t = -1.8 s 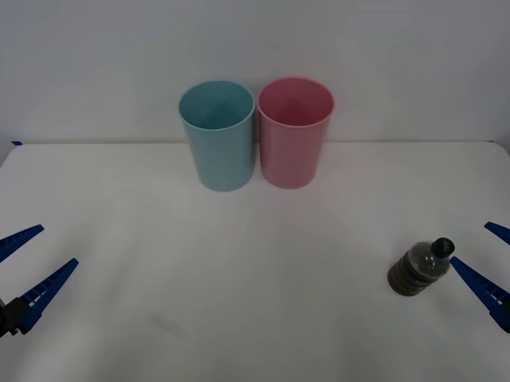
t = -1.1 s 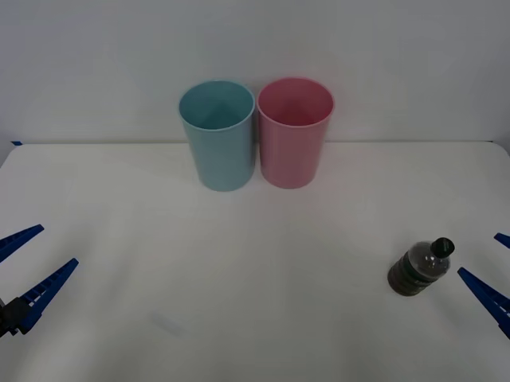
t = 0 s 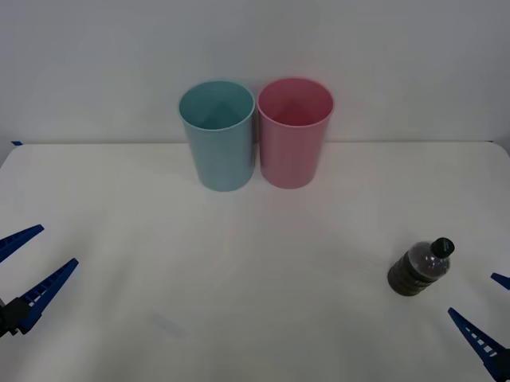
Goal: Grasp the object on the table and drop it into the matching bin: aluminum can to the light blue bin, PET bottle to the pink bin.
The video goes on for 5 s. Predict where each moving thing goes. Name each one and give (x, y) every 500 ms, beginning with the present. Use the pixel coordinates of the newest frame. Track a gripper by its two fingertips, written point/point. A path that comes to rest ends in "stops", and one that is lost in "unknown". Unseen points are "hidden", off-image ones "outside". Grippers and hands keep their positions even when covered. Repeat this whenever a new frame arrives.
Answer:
PET bottle with dark drink: (419, 267) (419, 267) (419, 267) (419, 267) (419, 267) (418, 266) (417, 258) (418, 238) (420, 206) (414, 156) (394, 105)
right gripper: (449, 310)/(492, 275) (429, 301)/(470, 268) (409, 292)/(448, 260) (391, 280)/(429, 250) (387, 268)/(418, 245) (393, 263)/(415, 249) (394, 257)/(416, 244) (394, 238)/(417, 227) (392, 208)/(418, 199) (383, 161)/(411, 154) (364, 112)/(393, 106)

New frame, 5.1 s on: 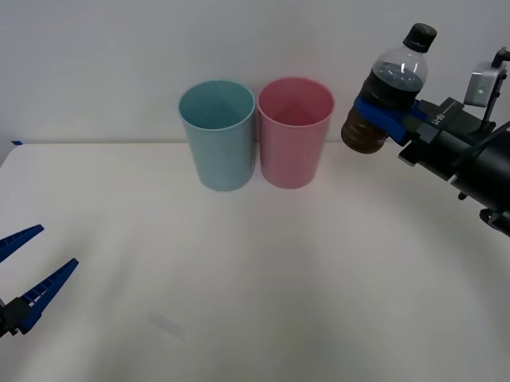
PET bottle with dark drink: (386, 93) (358, 78) (329, 62) (303, 48) hidden hidden hidden hidden hidden hidden hidden
right gripper: (357, 99)/(386, 94) (331, 84)/(359, 78) (305, 69)/(333, 61) (282, 56)/(309, 47) (286, 68)/(318, 53) (291, 80)/(326, 60) (299, 96)/(339, 70) (335, 139)/(375, 109) (370, 184)/(410, 149) (402, 227)/(443, 187) (418, 256)/(458, 218)

